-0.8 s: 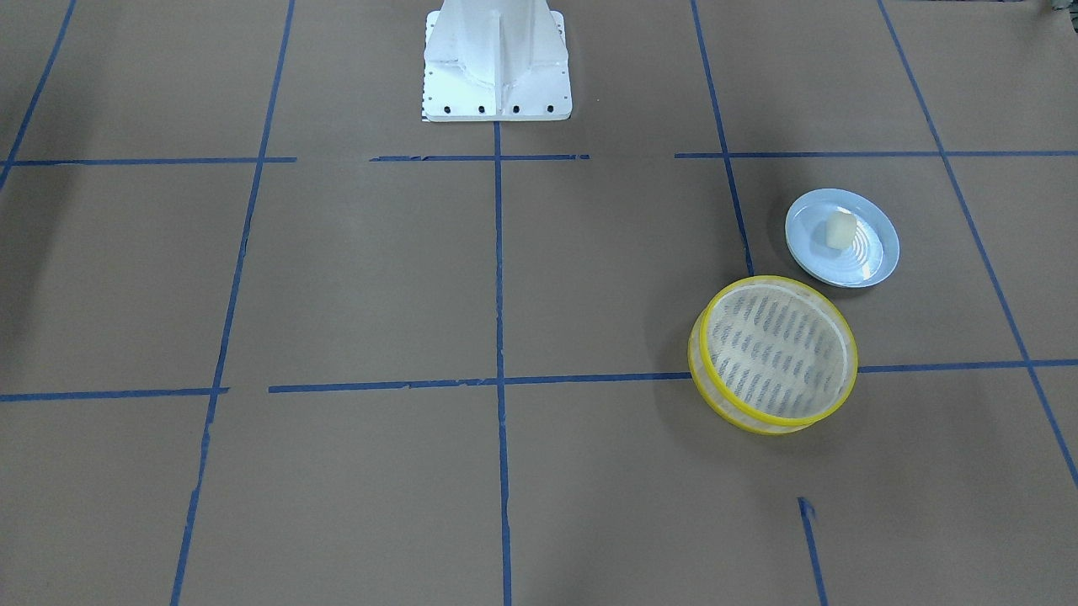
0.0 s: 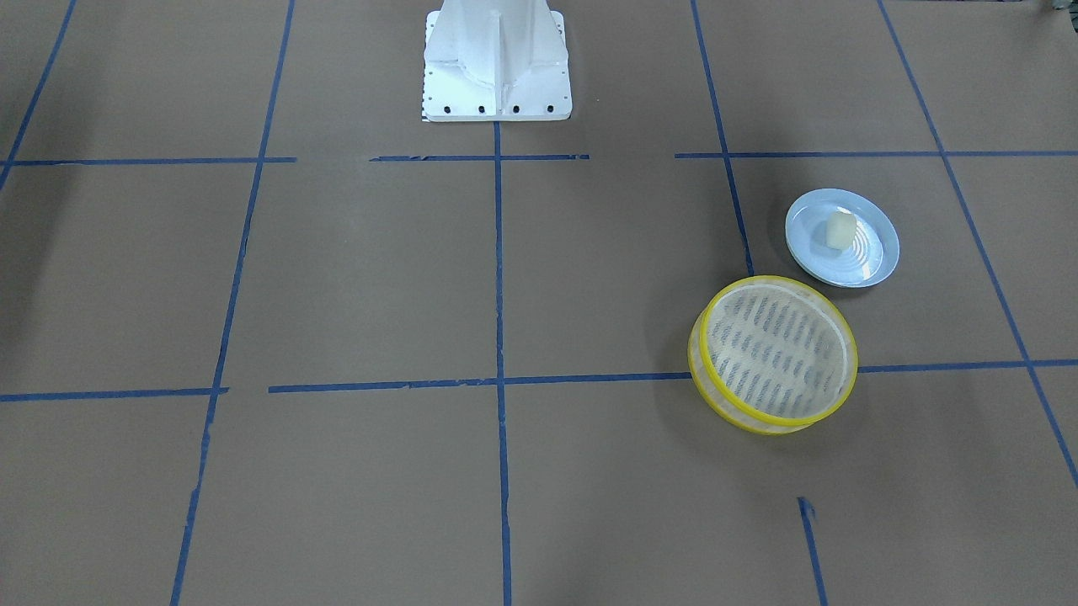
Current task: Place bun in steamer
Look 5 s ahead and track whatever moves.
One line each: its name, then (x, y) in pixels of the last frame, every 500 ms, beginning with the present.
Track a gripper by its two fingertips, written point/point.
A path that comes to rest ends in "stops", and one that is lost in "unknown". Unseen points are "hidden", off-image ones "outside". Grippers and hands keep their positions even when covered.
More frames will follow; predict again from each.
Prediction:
robot's left gripper: outside outside/(1064, 235) (982, 269)/(925, 258) (907, 251)/(852, 244) (870, 237)/(819, 231) (861, 236)/(812, 231) (856, 237)/(816, 233) (853, 236)/(819, 232) (848, 235)/(821, 232) (834, 232)/(820, 230) (842, 241)/(827, 238)

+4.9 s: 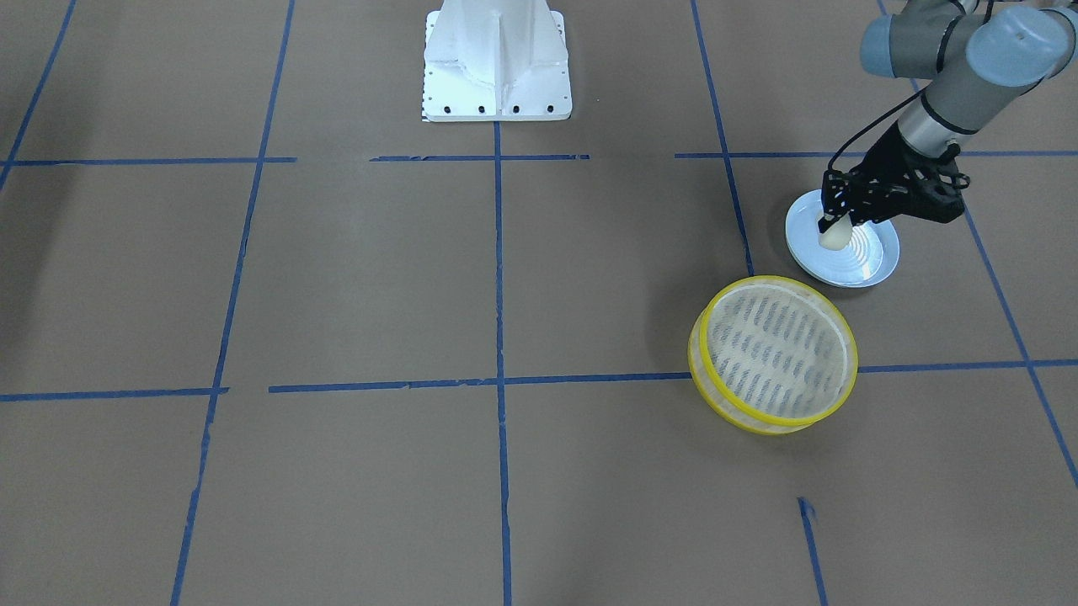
white bun: (837, 232) (823, 288) (809, 340) (782, 340) (772, 339) stops
robot's left gripper: (835, 233)/(821, 230) (834, 289)/(818, 287) (812, 336)/(797, 337) (783, 337)/(767, 338) (777, 337)/(759, 338) (786, 335)/(752, 338) (861, 342)/(806, 345) (1031, 297)/(970, 291) outside outside outside

